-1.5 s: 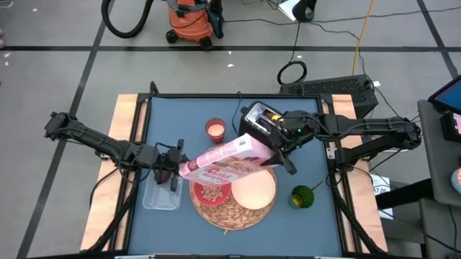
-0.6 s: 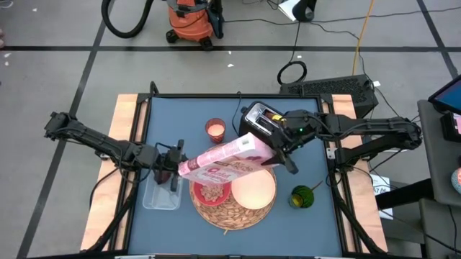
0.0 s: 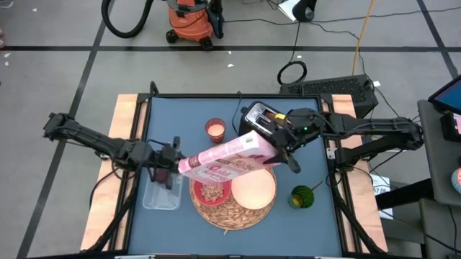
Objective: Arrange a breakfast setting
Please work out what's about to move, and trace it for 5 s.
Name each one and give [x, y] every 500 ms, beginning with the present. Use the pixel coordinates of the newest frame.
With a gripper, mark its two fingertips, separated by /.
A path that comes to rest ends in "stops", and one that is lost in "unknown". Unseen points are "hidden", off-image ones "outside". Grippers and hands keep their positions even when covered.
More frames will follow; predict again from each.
pink cereal box: [230, 158] [230, 158] [231, 157] [232, 157] [233, 149] [237, 132] [240, 114] [252, 104] [271, 105] [254, 112] [246, 116]
robot's left gripper: [198, 165]/[198, 166] [195, 162]/[195, 162] [195, 155]/[195, 161] [193, 161]/[193, 169] [193, 162]/[193, 169] [193, 162]/[193, 169] [193, 162]/[193, 169] [195, 161]/[194, 168] [196, 150]/[196, 157] [208, 138]/[210, 146] [209, 131]/[211, 138]
robot's right gripper: [263, 163]/[260, 155] [264, 162]/[261, 154] [264, 162]/[261, 154] [264, 162]/[261, 155] [270, 158]/[266, 150] [269, 147]/[266, 138] [271, 133]/[269, 122] [278, 127]/[277, 115] [286, 131]/[286, 120] [270, 135]/[270, 125] [261, 138]/[261, 128]

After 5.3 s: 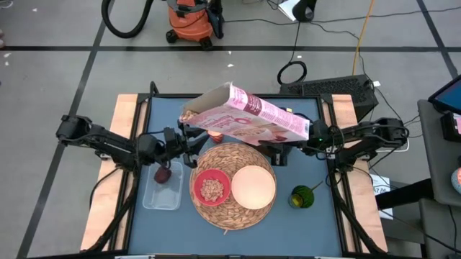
pink cereal box: [243, 117] [241, 118] [238, 119] [238, 119] [239, 117] [239, 114] [238, 109] [238, 107] [238, 104] stops
robot's left gripper: [208, 128]/[209, 136] [207, 125]/[210, 140] [227, 122]/[232, 143] [242, 120]/[248, 141] [241, 117]/[248, 138] [243, 121]/[247, 135] [243, 123]/[246, 132] stops
robot's right gripper: [261, 138]/[261, 129] [259, 139]/[259, 129] [257, 139]/[257, 130] [258, 139]/[257, 130] [258, 139]/[258, 130] [257, 139]/[257, 129] [257, 139]/[257, 129] [256, 137]/[257, 127] [255, 139]/[255, 126] [252, 145]/[252, 123] [252, 145]/[252, 122]

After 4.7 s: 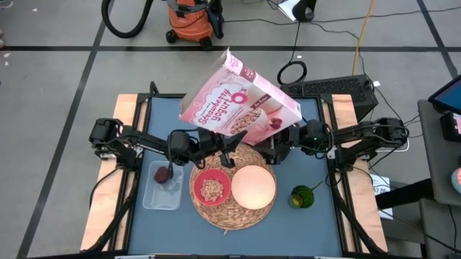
pink cereal box: [239, 101] [237, 100] [222, 83] [192, 60] [172, 53] [166, 65] [165, 81] [166, 96] [172, 96] [173, 99] [174, 101]
robot's left gripper: [244, 124]/[246, 130] [242, 123]/[244, 128] [230, 109]/[233, 114] [199, 86]/[204, 89] [176, 79]/[182, 81] [167, 98]/[172, 99] [166, 115]/[170, 116] [170, 117]/[174, 119] [174, 117]/[177, 119] [172, 120]/[175, 122] [170, 120]/[176, 123]
robot's right gripper: [252, 145]/[252, 122] [251, 143]/[252, 120] [250, 135]/[254, 114] stops

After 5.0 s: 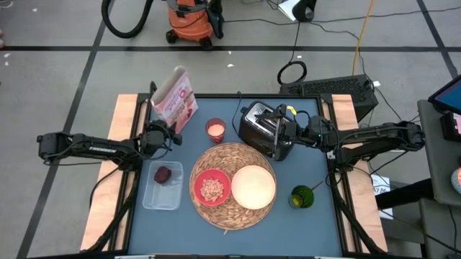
robot's left gripper: [170, 120]/[176, 123] [168, 119]/[179, 124] [167, 119]/[180, 124] [166, 119]/[181, 124] [166, 117]/[181, 123] [164, 111]/[179, 117] [162, 107]/[178, 112] [160, 102]/[176, 107] [158, 101]/[174, 105] [154, 98]/[171, 102] [151, 96]/[167, 100]

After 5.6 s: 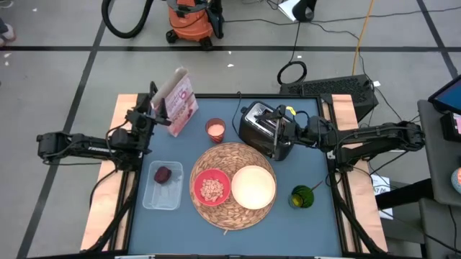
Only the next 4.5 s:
robot's left gripper: [148, 95]/[164, 99] [145, 86]/[162, 89] [145, 83]/[161, 86] [150, 86]/[162, 94] [165, 100]/[168, 112] [191, 132]/[192, 149] [196, 137]/[197, 154] stops
robot's right gripper: [251, 137]/[255, 116] [251, 137]/[255, 117] [251, 138]/[254, 118] [251, 139]/[254, 118] [251, 139]/[254, 119] [250, 132]/[253, 113] [267, 107]/[279, 94] [273, 118]/[282, 108] [272, 122]/[278, 115] [273, 122]/[277, 117]

